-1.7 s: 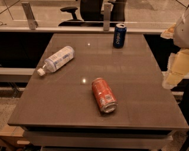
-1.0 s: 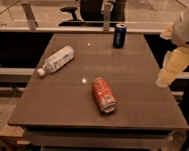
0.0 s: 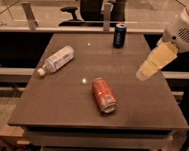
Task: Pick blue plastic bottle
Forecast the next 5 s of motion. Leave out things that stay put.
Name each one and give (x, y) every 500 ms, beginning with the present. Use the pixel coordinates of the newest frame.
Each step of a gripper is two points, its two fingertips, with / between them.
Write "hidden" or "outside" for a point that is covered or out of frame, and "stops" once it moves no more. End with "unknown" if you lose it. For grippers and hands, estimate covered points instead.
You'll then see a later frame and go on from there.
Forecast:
robot gripper: (140, 76)/(158, 45) (128, 74)/(153, 51) (116, 72)/(148, 57) (104, 71)/(141, 63) (91, 73)/(133, 68) (78, 75)/(125, 74) (76, 79)/(124, 79) (78, 85)/(126, 82) (80, 88)/(127, 82) (81, 90)/(126, 80) (79, 92)/(123, 82)

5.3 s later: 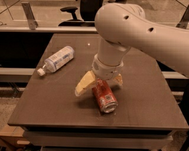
red soda can: (104, 95) (105, 95) (106, 95) (109, 94) (112, 94) (121, 88) (131, 82) (144, 71) (147, 64) (140, 57) (130, 48)
robot gripper: (77, 94)/(121, 85) (80, 95)/(120, 86) (91, 97)/(121, 86) (97, 95)/(121, 87) (100, 95)/(120, 87) (107, 89)/(127, 80) (115, 83)/(134, 72) (127, 73)/(143, 60) (130, 65)/(143, 51) (124, 56)/(136, 42) (115, 46)/(129, 32)

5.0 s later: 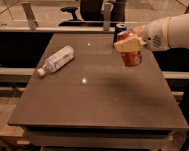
red soda can: (130, 48) (125, 53) (120, 58) (117, 64) (116, 71) (113, 73) (110, 72) stops
robot gripper: (115, 46)/(129, 32) (112, 51)/(126, 37) (108, 56)/(123, 43) (106, 61)/(120, 49) (105, 68)/(119, 57) (103, 69)/(116, 58) (101, 69)/(113, 58) stops

